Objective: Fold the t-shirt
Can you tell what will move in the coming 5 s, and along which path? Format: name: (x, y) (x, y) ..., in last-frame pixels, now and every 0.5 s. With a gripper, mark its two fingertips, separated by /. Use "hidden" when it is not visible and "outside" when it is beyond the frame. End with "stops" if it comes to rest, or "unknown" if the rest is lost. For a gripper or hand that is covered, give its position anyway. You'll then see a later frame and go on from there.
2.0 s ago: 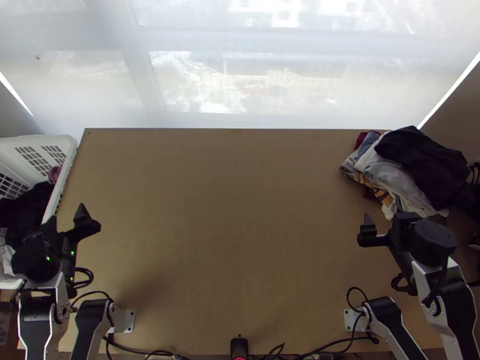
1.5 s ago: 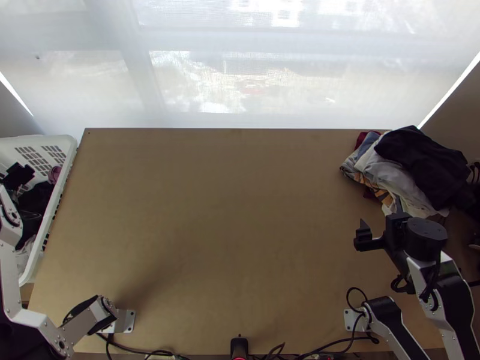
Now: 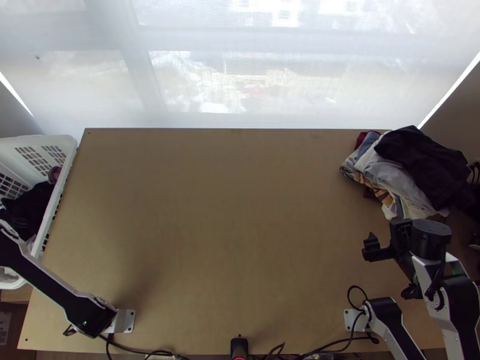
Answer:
black t-shirt: (23, 214) (23, 214) (19, 209) (18, 176) (128, 167) (218, 219) (220, 232) (220, 232) (220, 232) (220, 232) (220, 226)
robot's left gripper: (11, 235)/(24, 220) (21, 230)/(21, 230) outside outside (154, 114)/(154, 114) (219, 213)/(239, 232) (182, 199)/(206, 212) (127, 187)/(154, 187) (90, 203)/(116, 193) (88, 210)/(112, 197) (96, 208)/(121, 197)
robot's right gripper: (368, 233)/(402, 225) (368, 233)/(402, 226) (367, 233)/(401, 226) (369, 234)/(403, 227) (371, 236)/(406, 230) (375, 238)/(411, 233) (372, 225)/(409, 217) (326, 251)/(349, 229) (289, 262)/(302, 236) (276, 257)/(285, 239) (272, 228)/(272, 228)

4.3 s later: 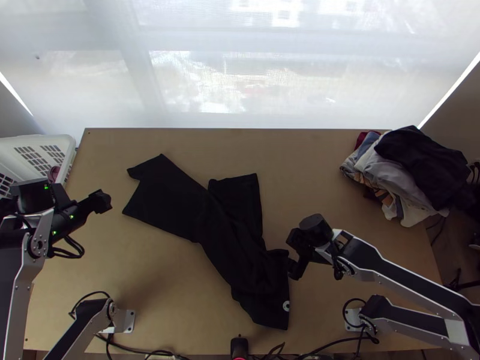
black t-shirt: (220, 232) (220, 232) (220, 218) (225, 197) (236, 179) (241, 178) (241, 179) (241, 179) (235, 170) (225, 156) (218, 149)
robot's left gripper: (87, 210)/(112, 197) (92, 211)/(116, 198) (108, 204)/(133, 195) (117, 197)/(142, 191) (122, 201)/(147, 198) (129, 212)/(154, 212) (131, 213)/(154, 213) (143, 214)/(150, 215) (139, 190)/(139, 190) (90, 121)/(90, 121) (14, 76)/(14, 76)
robot's right gripper: (279, 260)/(291, 236) (273, 242)/(273, 241) (274, 204)/(274, 204) (302, 139)/(302, 138) (327, 108)/(327, 108) (329, 111)/(329, 111) (328, 115)/(328, 115) (329, 116)/(329, 116) (332, 115)/(332, 115) (349, 102)/(349, 102) (380, 89)/(380, 89)

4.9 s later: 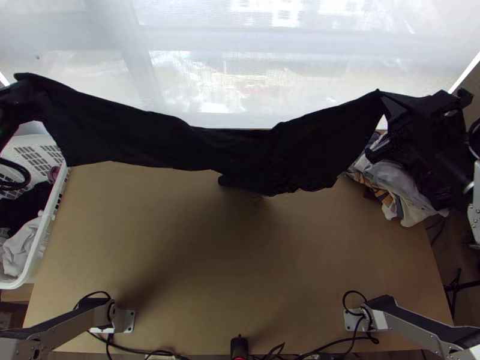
black t-shirt: (217, 144) (221, 170) (225, 197) (229, 223) (226, 212) stops
robot's left gripper: (31, 80)/(31, 80) outside outside (43, 156)/(43, 156) (108, 151)/(108, 151) (129, 139)/(129, 139) (127, 152)/(142, 150) (124, 166)/(141, 163) (122, 172)/(141, 171) (129, 170)/(144, 170) (134, 170)/(144, 169)
robot's right gripper: (373, 91)/(373, 90) (433, 83)/(433, 83) outside (395, 141)/(396, 141) (326, 131)/(326, 131) (314, 120)/(315, 120) (302, 127)/(324, 116) (297, 135)/(323, 121) (302, 139)/(328, 125) stops

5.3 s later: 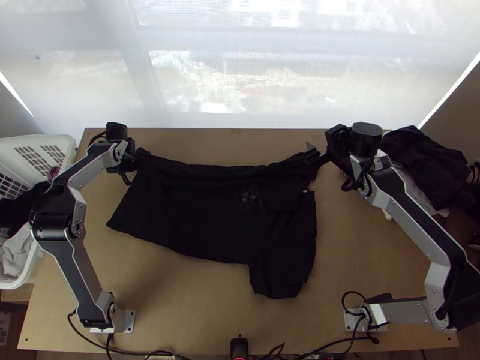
robot's left gripper: (138, 168)/(144, 168) (140, 164)/(140, 164) (136, 156)/(136, 156) (134, 160)/(134, 160) (131, 155)/(138, 154) (132, 158)/(141, 158) (134, 163)/(139, 163) (136, 161)/(136, 161) (133, 156)/(134, 156) (132, 157)/(137, 157) (136, 161)/(136, 161)
robot's right gripper: (303, 142)/(329, 127) (294, 160)/(318, 143) (270, 209)/(286, 189) (261, 222)/(274, 201) stops

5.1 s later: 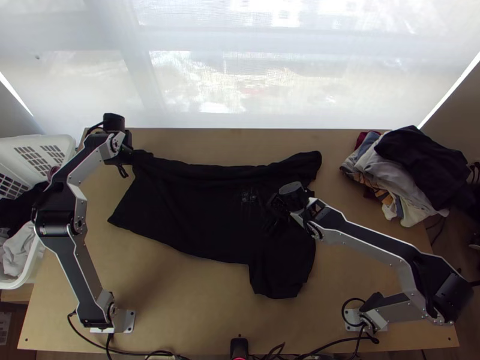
black t-shirt: (229, 213) (229, 213) (229, 213) (229, 213) (228, 208) (228, 208) (228, 207) (226, 201) (224, 191) (222, 185) (221, 182)
robot's left gripper: (136, 160)/(136, 160) (134, 151)/(134, 151) (133, 148)/(133, 148) (133, 149)/(133, 149) (132, 148)/(132, 148) (132, 148)/(132, 148) (130, 146)/(130, 146) (126, 132)/(126, 132) (119, 119)/(119, 119) (109, 106)/(109, 106) (108, 98)/(108, 98)
robot's right gripper: (259, 221)/(274, 201) (264, 209)/(280, 191) (265, 214)/(280, 196) (265, 210)/(275, 198) (271, 195)/(273, 193) (270, 196)/(276, 190) (275, 186)/(275, 186) (291, 146)/(291, 146) (302, 122)/(302, 122) (305, 106)/(305, 106) (300, 100)/(301, 100)

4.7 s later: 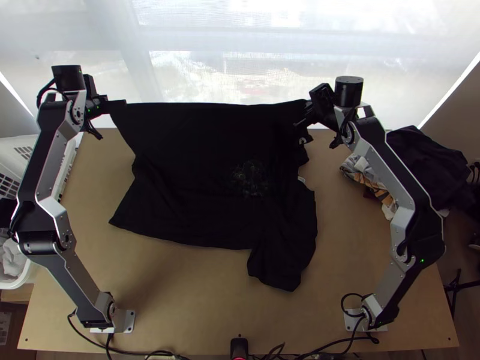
black t-shirt: (221, 183) (221, 182) (222, 182) (224, 189) (225, 196) (227, 202) stops
robot's left gripper: (106, 102)/(106, 102) (112, 96)/(112, 96) (117, 97)/(117, 97) (120, 108)/(120, 108) (121, 127)/(121, 127) (124, 149)/(124, 149) (129, 167)/(130, 167) (119, 174)/(131, 172) (109, 210)/(122, 210) (107, 218)/(120, 218) (114, 217)/(115, 217)
robot's right gripper: (303, 102)/(303, 102) (301, 97)/(301, 97) (305, 101)/(305, 101) (304, 119)/(304, 119) (302, 142)/(302, 142) (298, 162)/(298, 162) (291, 185)/(299, 178) (287, 188)/(308, 171) (291, 188)/(314, 170) (291, 199)/(313, 179) (291, 209)/(312, 188)

